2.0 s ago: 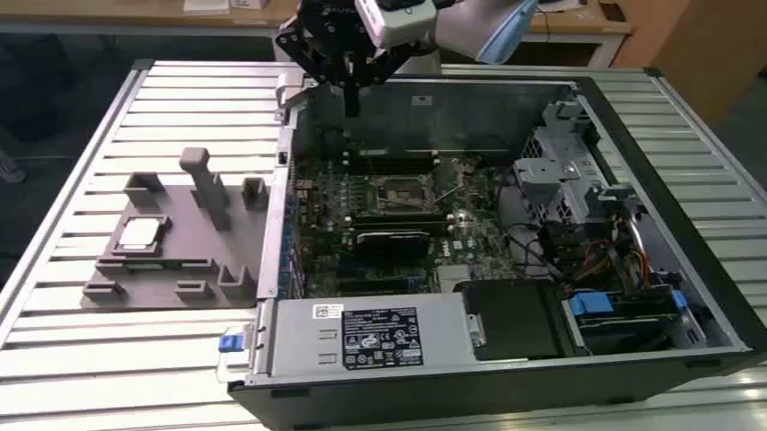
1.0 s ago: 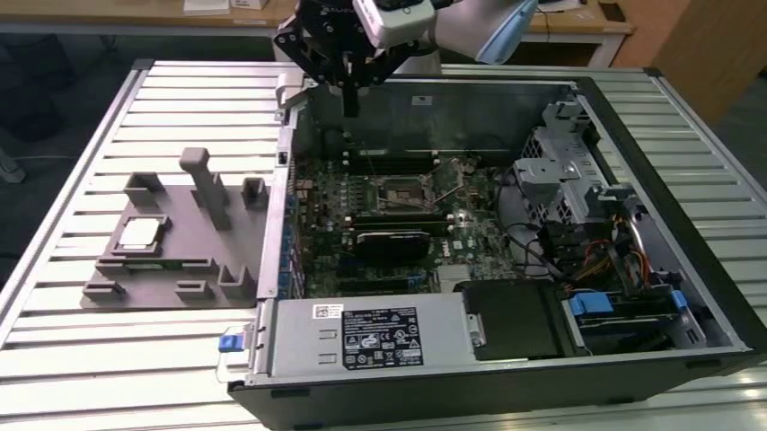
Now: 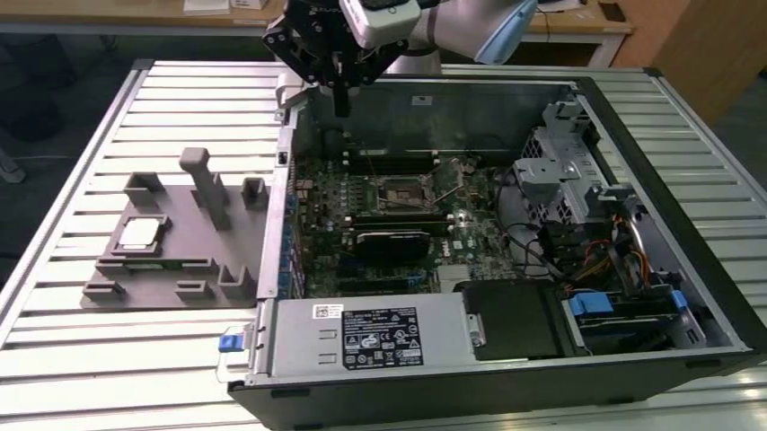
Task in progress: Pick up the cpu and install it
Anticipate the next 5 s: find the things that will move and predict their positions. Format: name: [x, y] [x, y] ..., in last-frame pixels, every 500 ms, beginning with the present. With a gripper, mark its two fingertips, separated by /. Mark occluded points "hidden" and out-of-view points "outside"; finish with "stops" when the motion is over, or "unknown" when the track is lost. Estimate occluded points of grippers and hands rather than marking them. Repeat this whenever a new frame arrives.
gripper: [345, 122]/[344, 122] [340, 122]/[339, 122] [334, 122]/[333, 122] [327, 122]/[326, 122] [318, 122]/[317, 122] [310, 122]/[310, 122] [304, 122]/[303, 122] [298, 122]/[298, 122] [291, 122]/[291, 122] [283, 122]/[283, 122] [275, 122]/[274, 122]

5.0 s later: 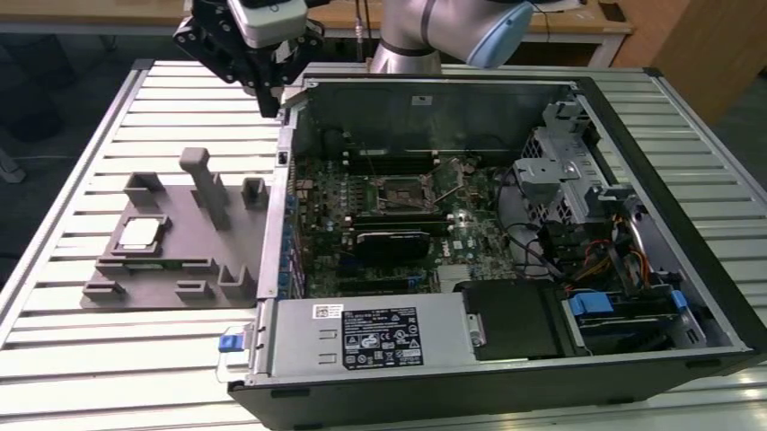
gripper: [275, 122]/[274, 122] [266, 122]/[265, 122] [258, 122]/[257, 122] [250, 122]/[249, 122] [242, 122]/[241, 122] [233, 122]/[233, 122] [226, 122]/[225, 122] [219, 122]/[218, 122] [212, 123]/[212, 123] [207, 123]/[206, 123] [200, 125]/[200, 125]

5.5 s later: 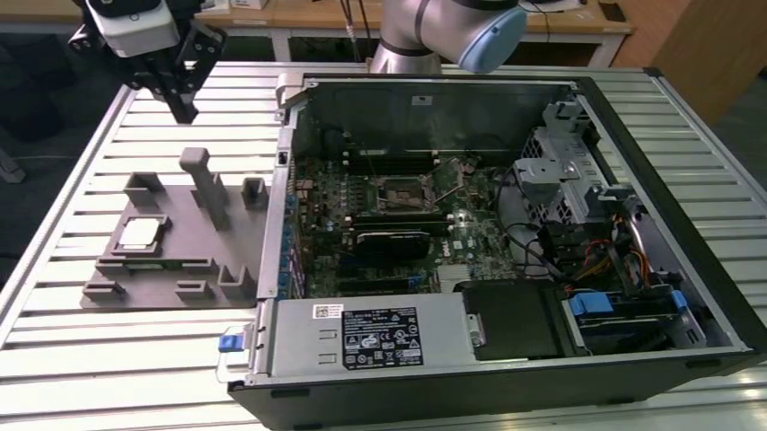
gripper: [193, 127]/[193, 127] [187, 131]/[186, 131] [181, 134]/[180, 134] [174, 137]/[174, 137] [168, 140]/[168, 140] [162, 144]/[162, 144] [157, 148]/[156, 148] [153, 154]/[152, 154] [151, 160]/[151, 160] [148, 165]/[148, 165] [143, 171]/[142, 171]

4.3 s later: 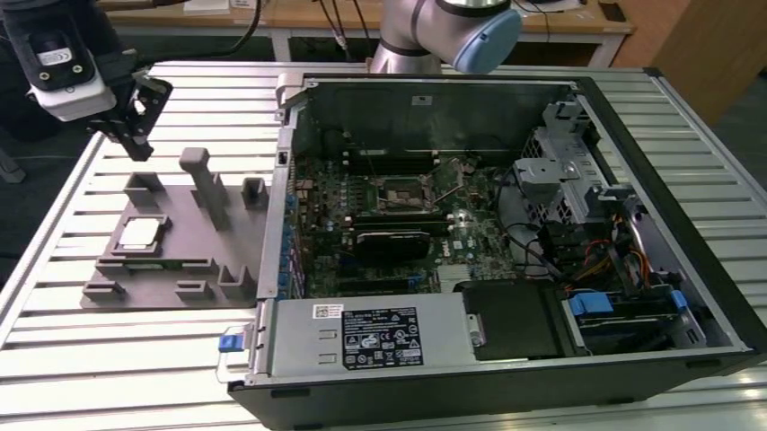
gripper: [150, 163]/[149, 163] [145, 169]/[144, 169] [139, 174]/[139, 174] [134, 179]/[133, 179] [129, 183]/[128, 183] [123, 185]/[122, 185] stops

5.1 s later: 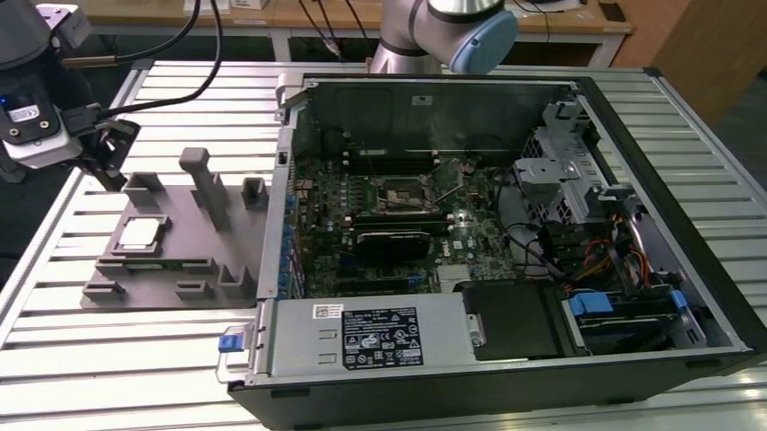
gripper: [124, 191]/[123, 191] [123, 193]/[123, 193] [121, 196]/[121, 196] [123, 200]/[123, 200] [126, 205]/[125, 205] [128, 208]/[128, 208] [130, 211]/[130, 211] [132, 214]/[131, 214] [134, 217]/[134, 217] [137, 221]/[137, 221] [140, 224]/[139, 224]

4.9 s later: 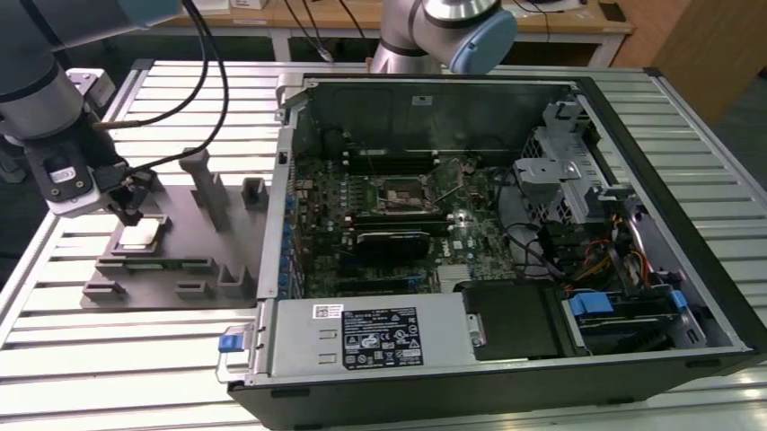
gripper: [139, 224]/[139, 224] [141, 226]/[140, 226] [142, 228]/[141, 228] [143, 230]/[142, 230] [143, 233]/[143, 233] [144, 234]/[144, 234] [144, 234]/[143, 234] [151, 234]/[137, 234] [158, 234]/[129, 234] stops

